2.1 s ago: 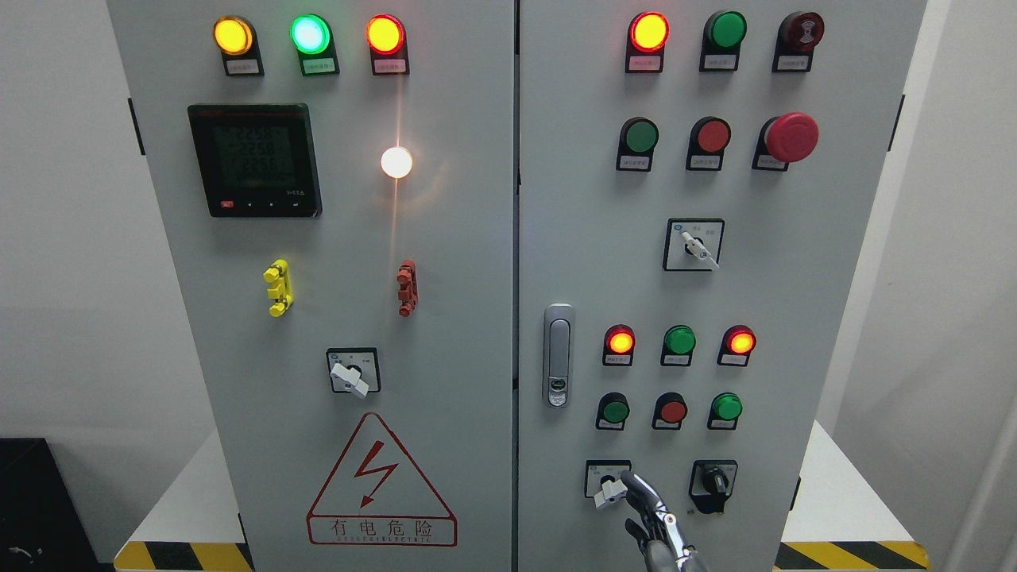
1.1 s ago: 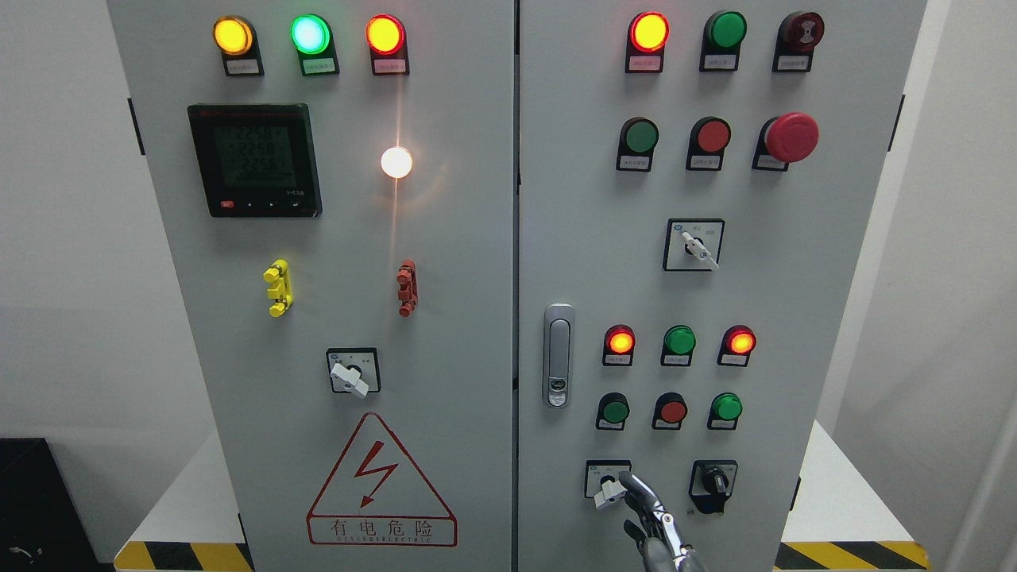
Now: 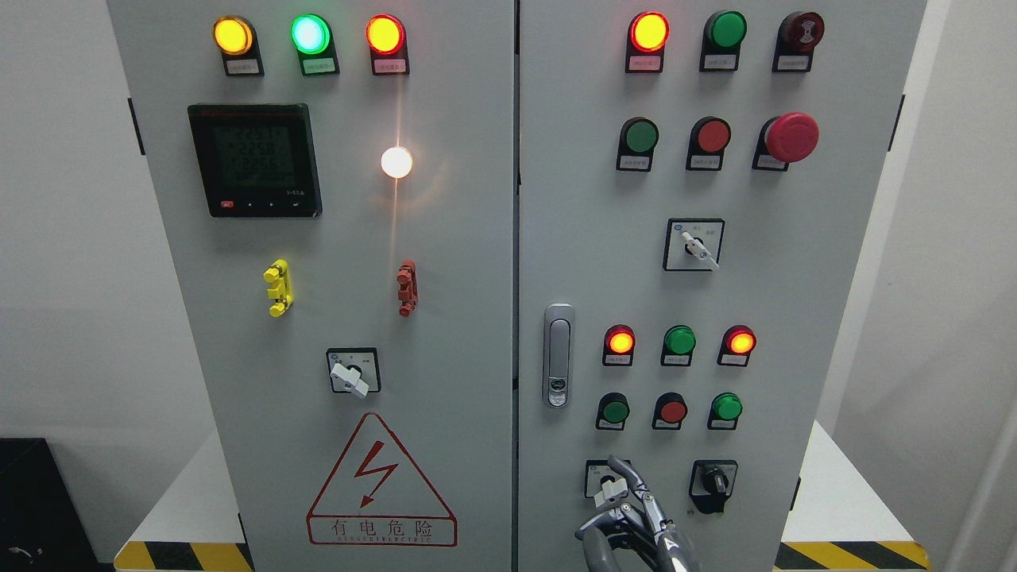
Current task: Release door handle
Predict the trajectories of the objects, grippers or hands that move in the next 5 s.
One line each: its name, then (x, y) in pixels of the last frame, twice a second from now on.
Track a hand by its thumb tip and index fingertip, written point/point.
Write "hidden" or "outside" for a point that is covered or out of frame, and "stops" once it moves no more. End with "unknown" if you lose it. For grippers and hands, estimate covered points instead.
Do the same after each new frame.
grey robot hand: (590, 532)/(610, 459) (565, 519)/(594, 443) (544, 501)/(577, 422) (529, 486)/(565, 405) (526, 476)/(560, 394) (527, 469)/(557, 386) stops

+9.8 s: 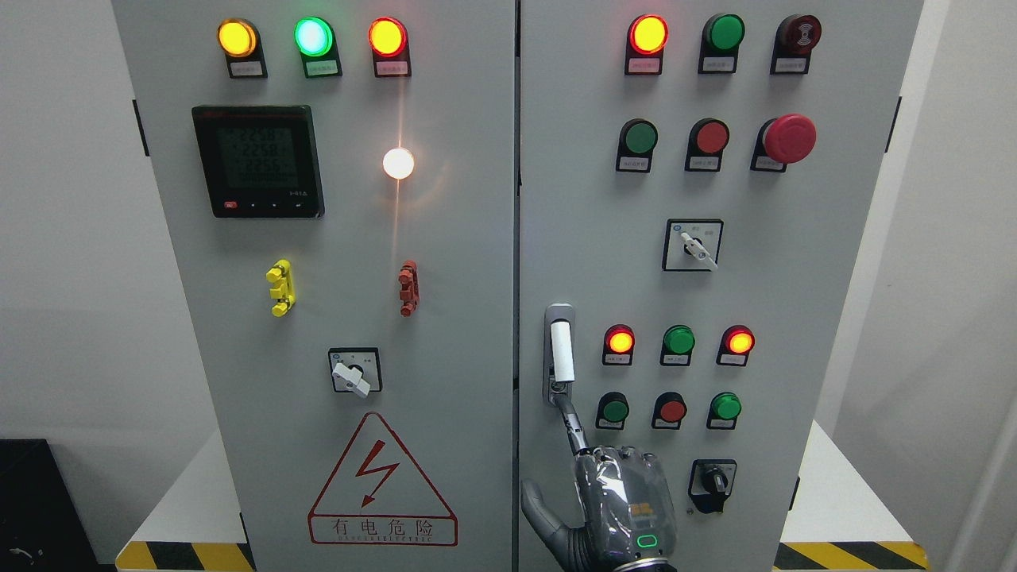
grey robot hand: (528, 483)/(559, 396) (528, 481)/(559, 396) (528, 480)/(559, 394) (528, 478)/(559, 394) (528, 474)/(559, 394) (528, 471)/(559, 394) (528, 469)/(559, 394) (529, 471)/(561, 397) (533, 472)/(564, 415) (536, 472)/(567, 442) (537, 467)/(573, 446)

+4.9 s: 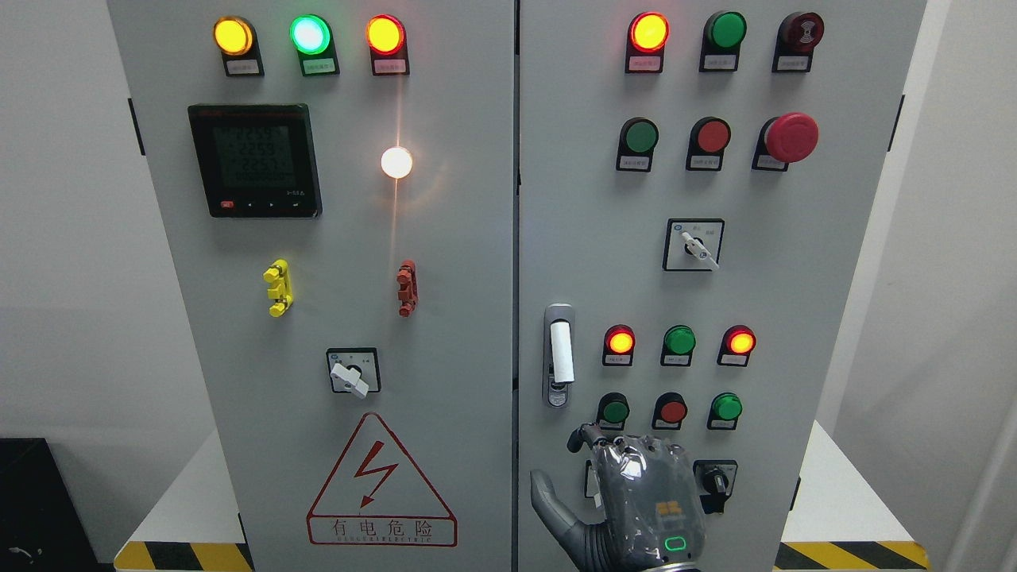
grey robot hand: (537, 472)/(570, 447) (538, 445)/(582, 444) (539, 421)/(593, 437) (540, 402)/(598, 427) (540, 389)/(597, 415) (541, 381)/(596, 404) (541, 376)/(594, 398) stops

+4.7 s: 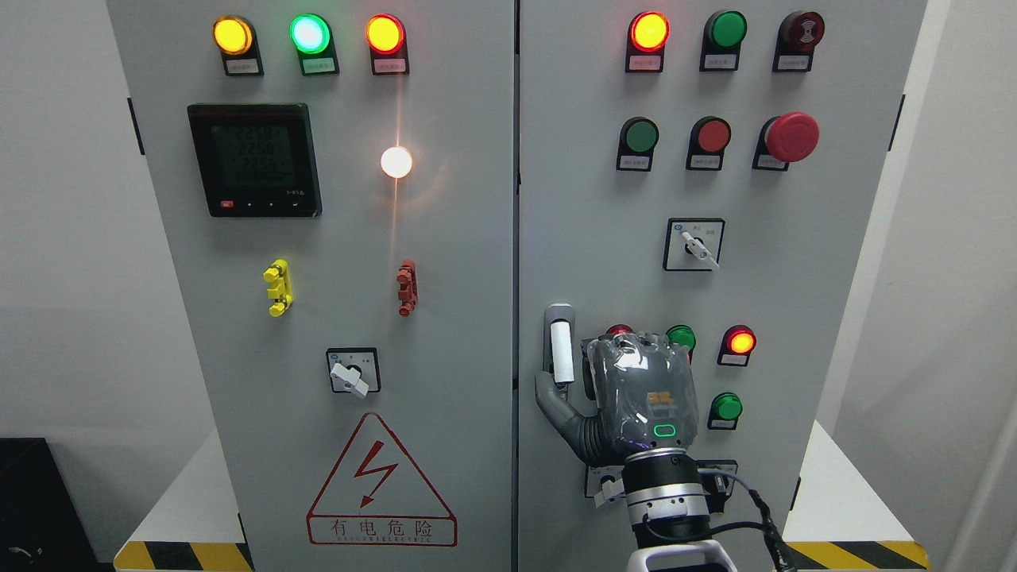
grey robot hand: (542, 373)/(591, 396) (545, 373)/(593, 396) (548, 372)/(595, 396) (552, 371)/(600, 395) (556, 370)/(604, 394) (560, 369)/(608, 394) (565, 368)/(611, 393) (567, 367)/(613, 392) (568, 366)/(614, 392) (570, 363)/(616, 389) (573, 360)/(619, 387)

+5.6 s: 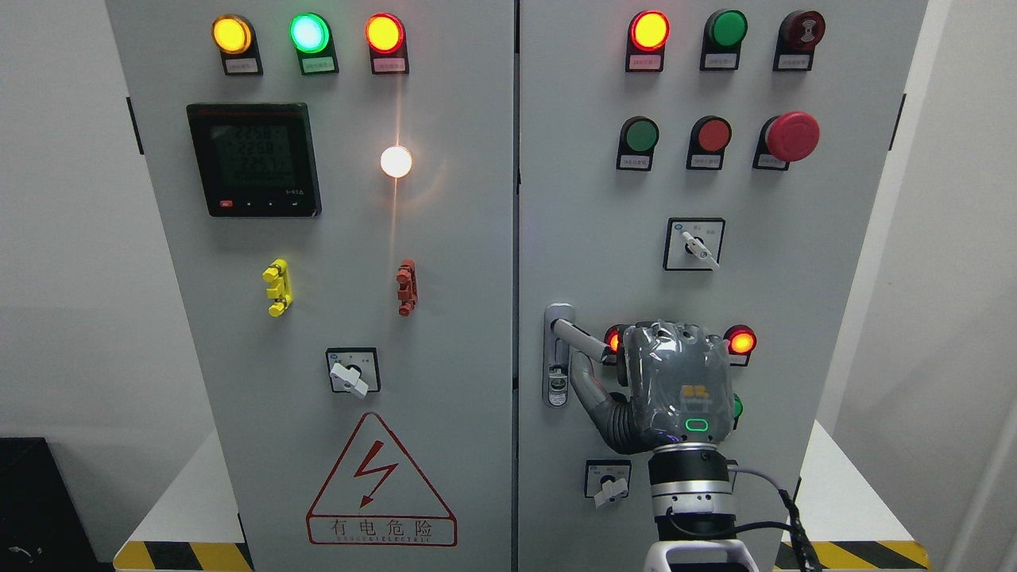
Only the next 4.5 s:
grey robot hand: (577, 354)/(623, 383) (577, 354)/(624, 382) (578, 354)/(625, 381) (582, 350)/(626, 378) (582, 348)/(627, 377) (583, 349)/(630, 379) (587, 376)/(632, 404) (612, 411)/(650, 403) (642, 446)/(672, 395) (672, 481)/(694, 386)

